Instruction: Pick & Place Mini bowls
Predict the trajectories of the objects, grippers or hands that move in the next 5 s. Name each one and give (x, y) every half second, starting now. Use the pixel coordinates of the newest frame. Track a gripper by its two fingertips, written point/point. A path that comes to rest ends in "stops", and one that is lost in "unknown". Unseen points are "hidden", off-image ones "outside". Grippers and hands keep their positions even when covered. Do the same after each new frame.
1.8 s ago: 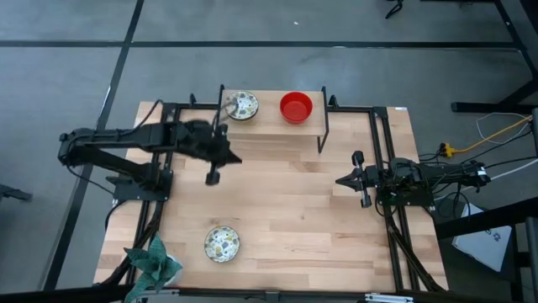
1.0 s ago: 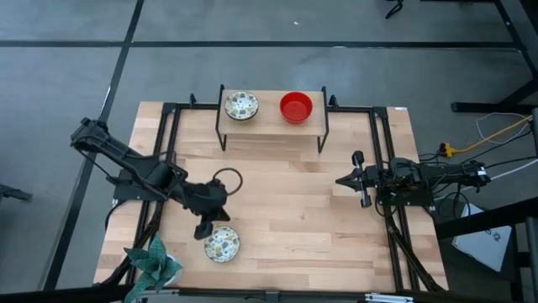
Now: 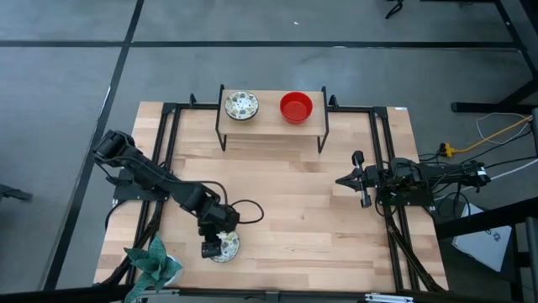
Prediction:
robot's left gripper: (215, 244)/(215, 253) (211, 229)/(213, 237) (218, 220)/(220, 226) (215, 225)/(218, 230) (216, 224)/(218, 228) (216, 230)/(218, 234) (218, 229)/(219, 233) (225, 233)/(226, 242) (222, 228)/(224, 239) (218, 226)/(220, 237) (218, 226)/(220, 237)

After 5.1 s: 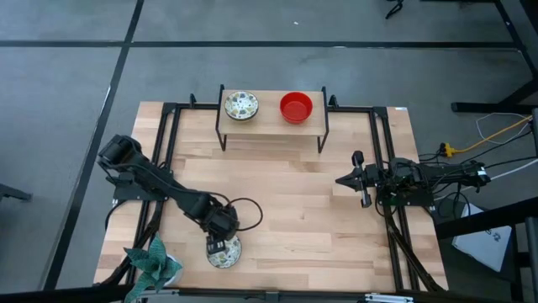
white patterned mini bowl: (224, 250) (222, 251) (220, 252) (220, 254) (222, 255) (229, 248) (239, 233) (245, 209) (246, 164) (241, 116) (238, 91)
robot's left gripper: (218, 226)/(219, 238) (217, 227)/(218, 238) (216, 233)/(216, 237) (216, 237)/(217, 238) (219, 238)/(219, 239) (225, 234)/(225, 234) (234, 219)/(234, 219) (240, 196)/(240, 196) (238, 149)/(238, 149) (229, 104)/(229, 104) (228, 87)/(228, 87)

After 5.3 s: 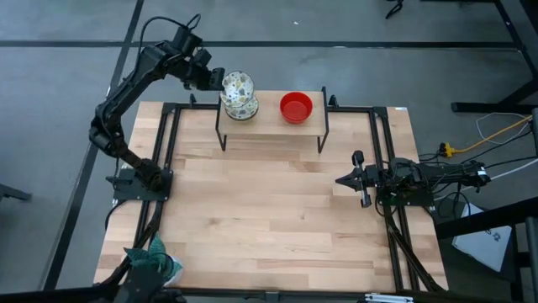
white patterned mini bowl: (237, 89) (236, 97) (239, 104) stops
robot's left gripper: (224, 89)/(224, 89) (222, 98)/(222, 98) (225, 103)/(225, 103) (225, 102)/(225, 102) (224, 102)/(224, 102) (225, 101)/(226, 101) (226, 97)/(227, 97) (224, 95)/(228, 95) (219, 85)/(222, 86) (230, 89)/(231, 90) (241, 83)/(241, 83)

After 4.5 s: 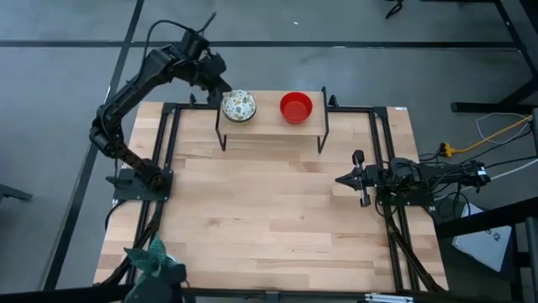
robot's left gripper: (230, 89)/(231, 90) (241, 83)/(241, 83) (231, 89)/(231, 89) (229, 90)/(229, 90) (229, 94)/(229, 94) (228, 96)/(228, 96) (226, 97)/(226, 97) (226, 97)/(226, 97) (226, 96)/(226, 96) (236, 98)/(236, 99) (251, 101)/(251, 102)

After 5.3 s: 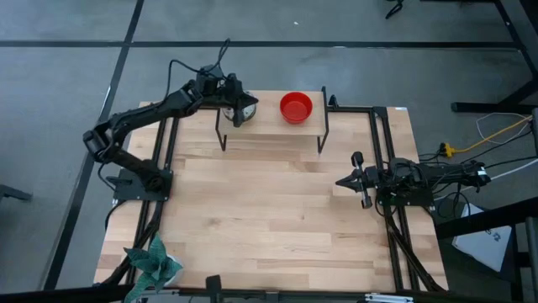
robot's left gripper: (258, 101)/(258, 101) (258, 101)/(258, 101) (257, 102)/(257, 103) (258, 100)/(258, 100) (257, 121)/(257, 121) (244, 129)/(244, 129) (238, 106)/(238, 106) (246, 112)/(246, 112) (247, 151)/(247, 151) (232, 156)/(232, 156) (227, 166)/(227, 166)

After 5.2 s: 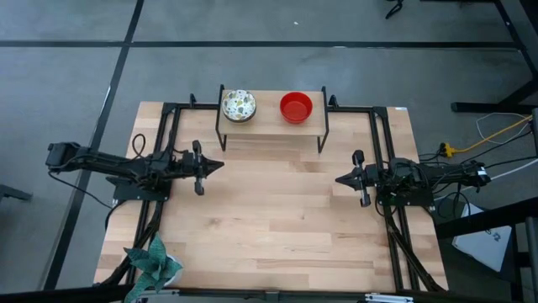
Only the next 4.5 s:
robot's left gripper: (225, 164)/(225, 164) (223, 164)/(223, 164) (221, 171)/(221, 171) (218, 171)/(218, 171) stops

